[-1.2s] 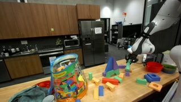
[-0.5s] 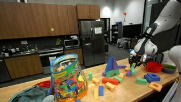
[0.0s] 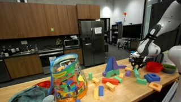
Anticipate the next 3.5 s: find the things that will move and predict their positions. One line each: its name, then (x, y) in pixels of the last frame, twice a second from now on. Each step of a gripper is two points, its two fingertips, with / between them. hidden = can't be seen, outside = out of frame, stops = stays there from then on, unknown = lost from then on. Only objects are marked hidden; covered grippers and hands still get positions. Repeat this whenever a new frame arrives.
long green foam cylinder: (136, 72) (139, 74) stops
gripper: (133, 69)/(136, 70) (136, 73)/(140, 73) (136, 73)/(139, 74) (136, 73)/(139, 74) (136, 73)/(139, 74) (135, 73)/(140, 74) (133, 71)/(141, 73) (135, 71)/(143, 72)

